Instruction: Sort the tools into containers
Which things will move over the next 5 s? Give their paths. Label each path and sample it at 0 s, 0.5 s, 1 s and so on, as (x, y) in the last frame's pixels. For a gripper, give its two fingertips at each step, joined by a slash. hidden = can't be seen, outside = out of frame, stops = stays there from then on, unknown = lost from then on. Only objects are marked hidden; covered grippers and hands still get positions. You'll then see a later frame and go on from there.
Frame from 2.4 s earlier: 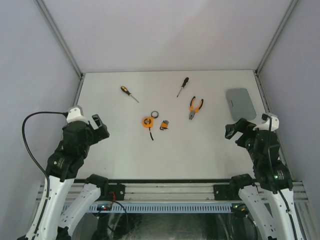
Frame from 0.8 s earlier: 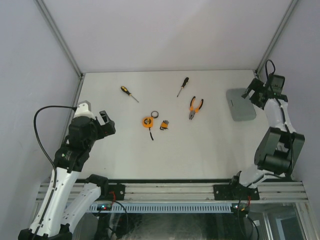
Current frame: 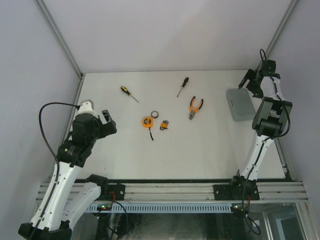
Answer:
grey plastic tool case: (241, 104) (238, 105) (236, 106) (223, 121) (223, 121) (216, 123) (209, 124) (200, 128) (190, 136) (180, 143) (175, 146)
robot's left gripper: (97, 127)/(114, 123) (97, 127)/(114, 123) (97, 127)/(114, 123) (97, 127)/(114, 123) (96, 127)/(113, 122) (97, 127)/(113, 121) (98, 127)/(114, 122) (100, 128)/(117, 122) (104, 130)/(120, 125) (110, 130)/(125, 126) (112, 129)/(124, 125)
robot's right gripper: (240, 88)/(252, 96) (235, 91)/(249, 96) (228, 94)/(241, 97) (216, 107)/(229, 109) (223, 105)/(237, 109) (220, 112)/(234, 117) (207, 121)/(221, 124) (196, 129)/(208, 129) (181, 142)/(193, 138) (177, 152)/(190, 146) (176, 138)/(192, 135)

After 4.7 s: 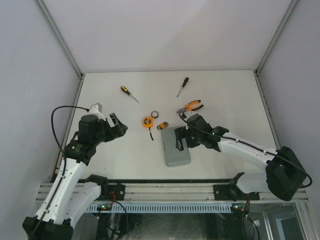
robot's left gripper: (112, 132)/(126, 127) (116, 130)/(125, 127) (122, 131)/(135, 127) (142, 143)/(153, 142) (152, 142)/(161, 142) (155, 143)/(162, 143) (154, 145)/(160, 145) (154, 144)/(161, 144) (155, 143)/(160, 143) stops
robot's right gripper: (177, 146)/(191, 141) (179, 136)/(195, 134) (182, 141)/(198, 140) (178, 143)/(193, 143) (178, 145)/(190, 146) (177, 150)/(186, 151) (177, 147)/(186, 148) (176, 148)/(184, 149) (176, 147)/(183, 148) (175, 146)/(183, 147) (174, 141)/(184, 142)

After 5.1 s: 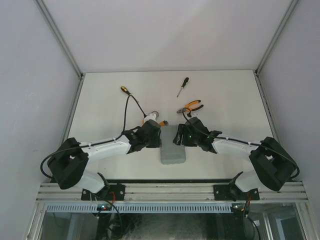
grey plastic tool case: (173, 145) (171, 143) (168, 141) (165, 141) (163, 141) stops
robot's left gripper: (156, 142)/(161, 143) (157, 142)/(159, 142) (155, 140)/(155, 140) (152, 140)/(152, 140) (133, 152)/(133, 152) (136, 141)/(142, 140) (143, 140)/(151, 139) (144, 143)/(151, 141) (145, 142)/(150, 142) (147, 142)/(150, 142) (150, 141)/(150, 141)
robot's right gripper: (174, 141)/(183, 142) (175, 139)/(182, 140) (174, 136)/(180, 138) (174, 136)/(178, 137) stops

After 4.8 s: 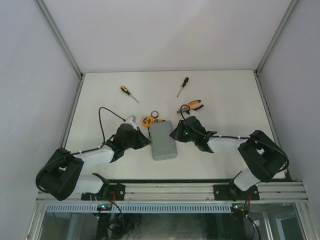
grey plastic tool case: (162, 140) (162, 143) (162, 142) (166, 144) (172, 147) (173, 148) (175, 149) (178, 149) stops
robot's left gripper: (150, 141)/(150, 141) (148, 141)/(148, 141) (152, 137)/(152, 137) (158, 133)/(158, 133) (152, 139)/(152, 139) (141, 147)/(147, 146) (139, 147)/(146, 146) (142, 146)/(149, 145) (140, 140)/(149, 140) (128, 134)/(141, 132) (116, 131)/(130, 132)
robot's right gripper: (172, 136)/(174, 137) (176, 142)/(185, 143) (185, 138)/(195, 138) (190, 137)/(200, 138) (187, 141)/(194, 141) (184, 149)/(189, 149) (188, 149)/(193, 149) (193, 145)/(199, 145) (193, 134)/(201, 134) (195, 114)/(203, 114) (186, 103)/(194, 102)

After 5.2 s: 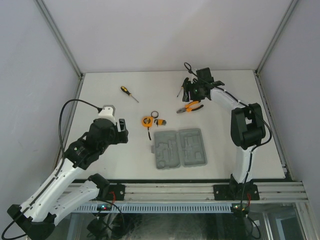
orange-handled pliers: (191, 107) (192, 109) (192, 111) (192, 113) (191, 113) (191, 113) (191, 113) (191, 113) (192, 113) (197, 113) (201, 119)
robot's right gripper: (184, 100)/(193, 99) (184, 107)/(194, 106) (185, 114)/(194, 113) (184, 120)/(190, 118) (187, 119)/(190, 118) (184, 113)/(196, 108) (184, 111)/(196, 105) (185, 115)/(195, 110) (187, 113)/(193, 111) (193, 113)/(199, 110) (198, 110)/(205, 108)

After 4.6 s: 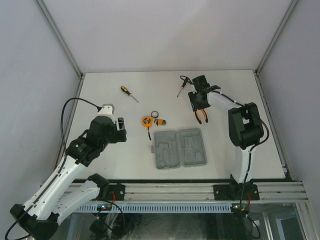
orange-handled pliers: (199, 111) (201, 122) (201, 138) (198, 144) (197, 149) (198, 151) stops
robot's left gripper: (111, 131)/(125, 131) (111, 131)/(125, 131) (110, 132)/(125, 130) (119, 137)/(132, 134) (121, 136)/(133, 134) (121, 136)/(134, 134) (122, 137)/(134, 134) stops
robot's right gripper: (195, 110)/(202, 108) (197, 113)/(205, 112) (196, 133)/(203, 133) (193, 141)/(201, 141) (192, 144)/(199, 144) (194, 146)/(201, 146) (193, 145)/(203, 144) (198, 146)/(202, 146) (202, 148)/(204, 148) stops

